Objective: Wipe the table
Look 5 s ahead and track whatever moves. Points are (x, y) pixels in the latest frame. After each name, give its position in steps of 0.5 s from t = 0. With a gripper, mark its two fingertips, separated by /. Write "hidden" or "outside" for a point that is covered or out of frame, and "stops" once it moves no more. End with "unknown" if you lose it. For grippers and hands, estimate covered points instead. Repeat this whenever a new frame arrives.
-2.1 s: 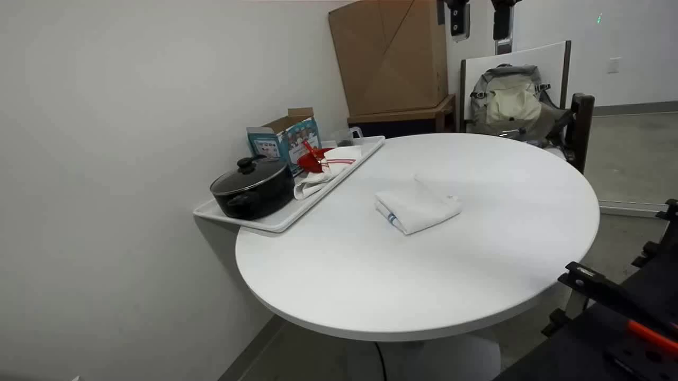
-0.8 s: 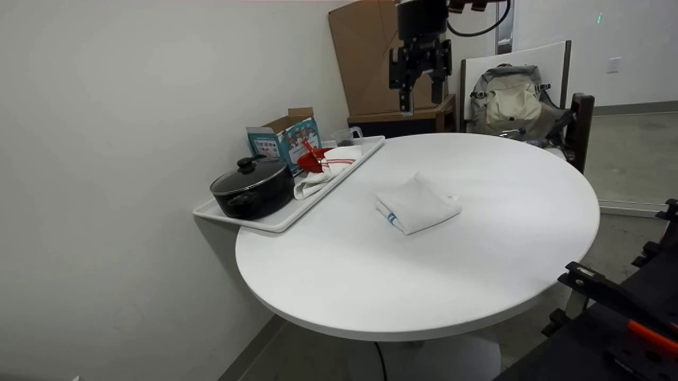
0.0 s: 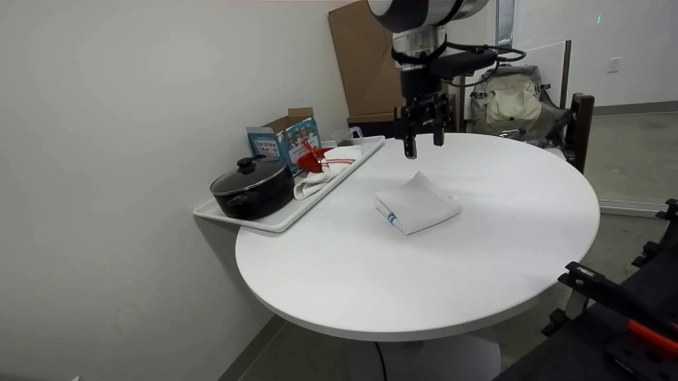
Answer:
white towel with blue stripe: (417, 205) (417, 205) (417, 205) (417, 206) (415, 208) (407, 249) (416, 282) (446, 259) (479, 227) (509, 196) (507, 177)
gripper: (438, 146)/(413, 160) (430, 169)/(407, 184) (422, 180)/(399, 197) (420, 195)/(404, 207) (414, 205)/(411, 207) (400, 240)/(399, 241) (408, 279)/(407, 280) (454, 240)/(453, 241) (481, 223)/(480, 224) (506, 186)/(505, 186) (506, 158)/(505, 158)

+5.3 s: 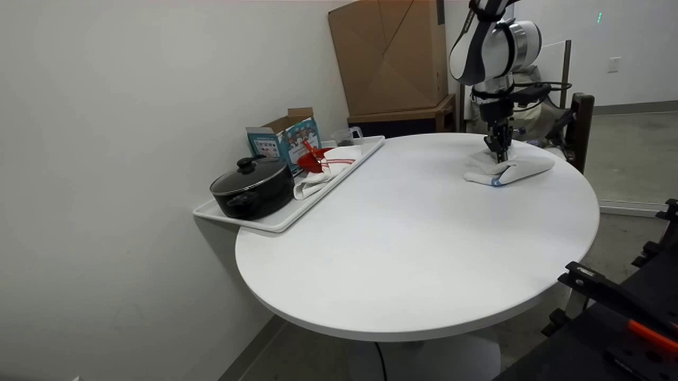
white towel with blue stripe: (506, 167) (496, 170) (446, 189) (418, 199) (394, 206) (392, 208) (360, 231) (362, 260) (402, 251) (442, 201) (470, 179)
gripper: (506, 165)/(505, 165) (496, 167)/(496, 168) (446, 185)/(445, 185) (401, 200)/(400, 201) (397, 201)/(396, 201) (394, 202)/(394, 203) (360, 224)/(360, 225) (357, 251)/(357, 252) (392, 244)/(393, 245) (433, 198)/(434, 199) (458, 170)/(459, 171)

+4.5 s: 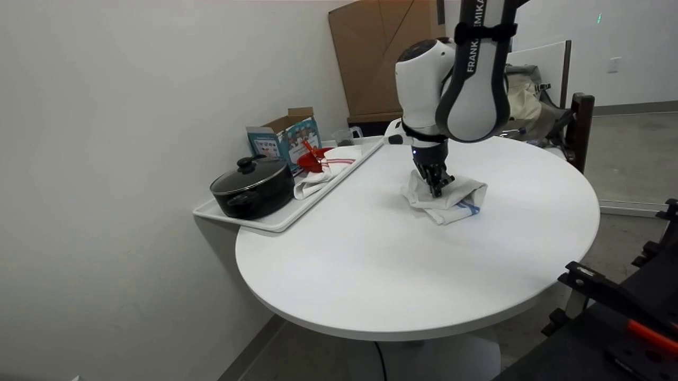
white towel with blue stripe: (445, 198) (471, 178) (485, 175) (465, 200) (419, 243) (401, 285) (453, 249) (505, 195) (516, 194) (519, 199) (458, 252)
gripper: (435, 195)/(436, 196) (460, 169)/(461, 170) (487, 169)/(488, 170) (457, 197)/(458, 197) (406, 235)/(407, 236) (384, 275)/(386, 277) (438, 241)/(440, 242) (496, 188)/(496, 189) (518, 175)/(519, 176) (507, 194)/(508, 195) (438, 235)/(439, 236)

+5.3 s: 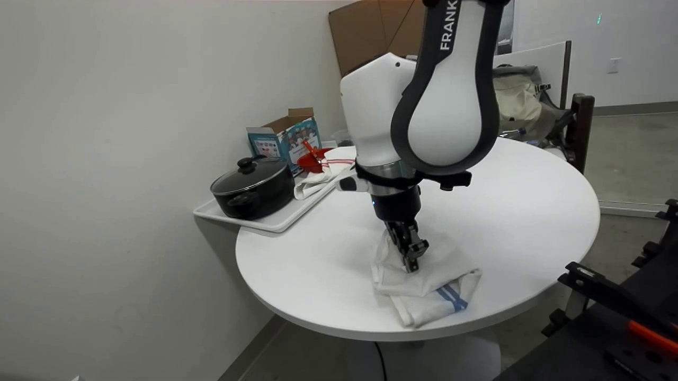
white towel with blue stripe: (426, 279) (440, 287) (513, 246) (540, 213) (535, 188) (529, 163) (483, 161) (419, 181) (390, 198) (399, 196) (399, 196)
gripper: (411, 267)/(412, 268) (420, 277)/(421, 279) (498, 238)/(499, 238) (547, 199)/(548, 200) (548, 170)/(549, 171) (525, 159)/(525, 159) (482, 157)/(482, 158) (411, 179)/(411, 179) (389, 195)/(387, 200) (428, 160)/(417, 171) (429, 111)/(411, 122)

